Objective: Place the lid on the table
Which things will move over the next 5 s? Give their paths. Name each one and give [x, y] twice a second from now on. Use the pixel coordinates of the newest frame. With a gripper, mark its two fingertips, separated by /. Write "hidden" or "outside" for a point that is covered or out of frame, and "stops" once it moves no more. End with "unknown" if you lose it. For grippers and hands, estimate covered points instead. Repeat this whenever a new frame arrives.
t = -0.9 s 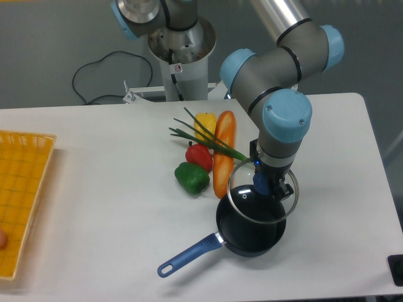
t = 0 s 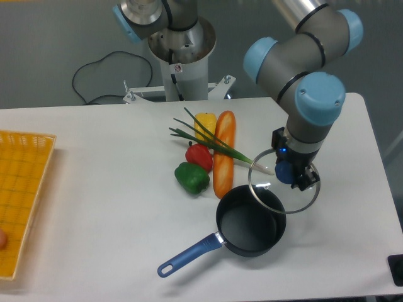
glass lid with blue knob: [284, 181] [305, 164] [319, 156] [328, 152] [328, 155] [327, 158] [328, 160] [328, 161] stops
gripper: [292, 181]/[283, 168] [313, 164]/[304, 151] [327, 158]/[320, 145] [337, 152]/[330, 140] [334, 157]/[328, 145] [334, 158]/[328, 146] [334, 160]/[328, 148] [335, 162]/[328, 150] stops

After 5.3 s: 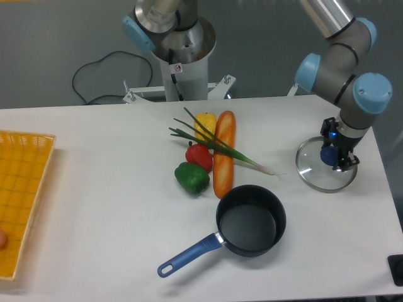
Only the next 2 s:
gripper: [333, 164]/[326, 153] [333, 165]/[326, 152] [336, 167]/[325, 148] [338, 170]/[324, 144] [350, 166]/[333, 140]

